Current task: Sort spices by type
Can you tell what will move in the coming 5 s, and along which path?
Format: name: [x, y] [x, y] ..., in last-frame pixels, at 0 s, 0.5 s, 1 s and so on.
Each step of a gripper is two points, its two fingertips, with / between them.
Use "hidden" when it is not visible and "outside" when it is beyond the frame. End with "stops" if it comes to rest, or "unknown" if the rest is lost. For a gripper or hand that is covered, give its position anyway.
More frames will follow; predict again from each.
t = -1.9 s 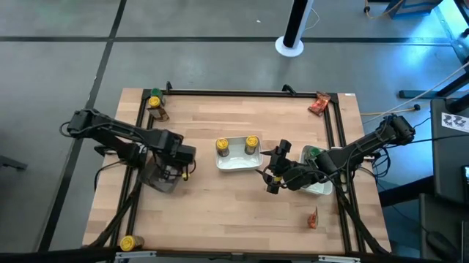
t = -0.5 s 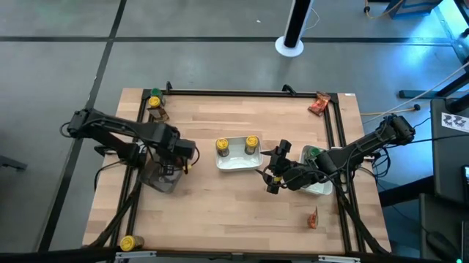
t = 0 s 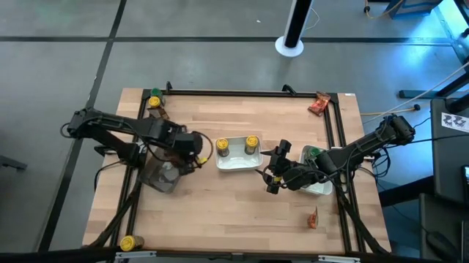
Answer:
robot's left gripper: [193, 151]/[194, 158] [206, 158]/[206, 166] [204, 172]/[203, 187] [165, 205]/[166, 222] [145, 218]/[149, 234] [140, 231]/[142, 248] [130, 235]/[131, 253] [127, 233]/[128, 250] [127, 233]/[128, 250] [129, 234]/[129, 252] [129, 236]/[129, 249]

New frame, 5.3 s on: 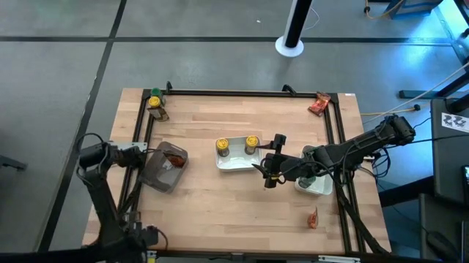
robot's left gripper: [136, 234]/[136, 247] [156, 228]/[157, 240] [175, 216]/[175, 228] [190, 201]/[189, 212] [206, 185]/[206, 196] [228, 176]/[227, 188] [234, 173]/[233, 184] [236, 166]/[235, 177] [230, 151]/[231, 162] [228, 149]/[229, 160] [226, 151]/[227, 161]
robot's right gripper: [252, 163]/[256, 147] [252, 163]/[256, 147] [250, 171]/[253, 154] [251, 178]/[252, 164] [245, 181]/[245, 176] [240, 180]/[240, 178] [242, 181]/[242, 178] [247, 173]/[247, 170] [252, 169]/[252, 167] stops

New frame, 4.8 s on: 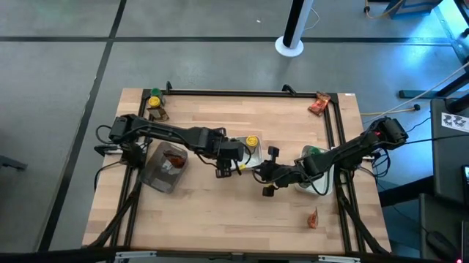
robot's left gripper: [228, 148]/[229, 159] [225, 152]/[226, 162] [224, 151]/[226, 163] [224, 150]/[226, 163] [223, 144]/[226, 158] [209, 132]/[213, 148] [193, 112]/[201, 126] [179, 88]/[190, 99] [160, 79]/[173, 87] [151, 84]/[164, 90] [151, 92]/[163, 98]
robot's right gripper: [252, 170]/[253, 168] [252, 170]/[253, 168] [252, 170]/[253, 168] [252, 170]/[253, 168] [252, 170]/[253, 168] [252, 170]/[253, 168] [250, 167]/[250, 165] [249, 140]/[249, 138] [245, 136]/[246, 134] [245, 139]/[245, 137] [246, 140]/[247, 138]

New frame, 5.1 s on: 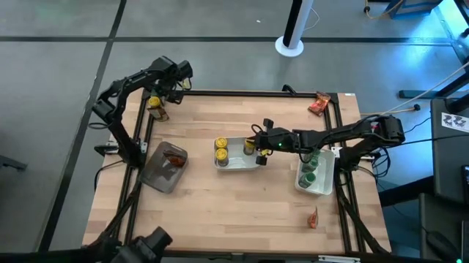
yellow-lidded spice jar: [156, 106] [156, 106] [156, 106] [156, 106] [157, 106] [157, 107] [160, 108] [165, 111] [169, 114] stops
robot's left gripper: [150, 92]/[163, 98] [149, 94]/[162, 99] [148, 95]/[160, 102] [149, 97]/[161, 104] [151, 100]/[162, 107] [154, 101]/[165, 108] [158, 102]/[169, 110] [163, 105]/[173, 113] [165, 105]/[175, 114] [162, 103]/[172, 112] [165, 113]/[176, 120]

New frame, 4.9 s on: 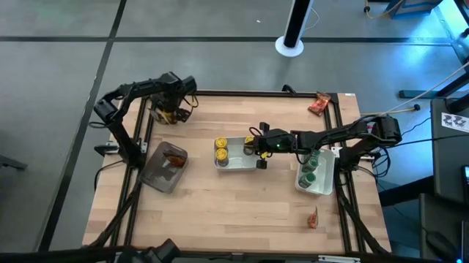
yellow-lidded spice jar: [169, 115] [171, 115] [174, 114] [181, 111] hidden hidden hidden hidden [234, 148] stops
robot's left gripper: [163, 111]/[174, 118] [167, 112]/[178, 119] [170, 114]/[177, 120] [180, 108]/[187, 115] [204, 121]/[210, 129] [227, 139]/[229, 150] [233, 142]/[235, 153] [232, 142]/[233, 152] [232, 140]/[233, 150] stops
robot's right gripper: [245, 146]/[245, 144] [245, 146]/[245, 144] [247, 146]/[247, 144] [255, 155]/[255, 153] [256, 155]/[256, 153] [251, 153]/[252, 151] [260, 151]/[260, 149] [265, 149]/[265, 147] stops

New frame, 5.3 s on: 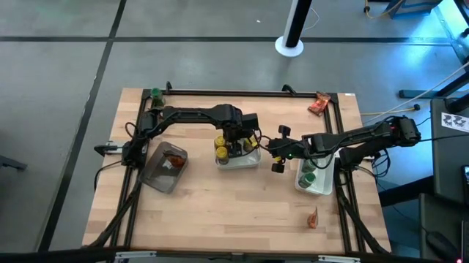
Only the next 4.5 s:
robot's left gripper: [233, 136]/[235, 148] [233, 125]/[234, 138] [210, 127]/[212, 140] [198, 146]/[199, 160] [201, 148]/[201, 163] [200, 155]/[199, 170] stops
robot's right gripper: [266, 148]/[266, 146] [265, 148]/[266, 146] [259, 142]/[260, 140] [251, 149]/[251, 147] [257, 179]/[258, 177] [282, 222]/[283, 220] [312, 228]/[315, 226] [313, 228]/[326, 224] [311, 223]/[323, 220] [313, 221]/[317, 220]

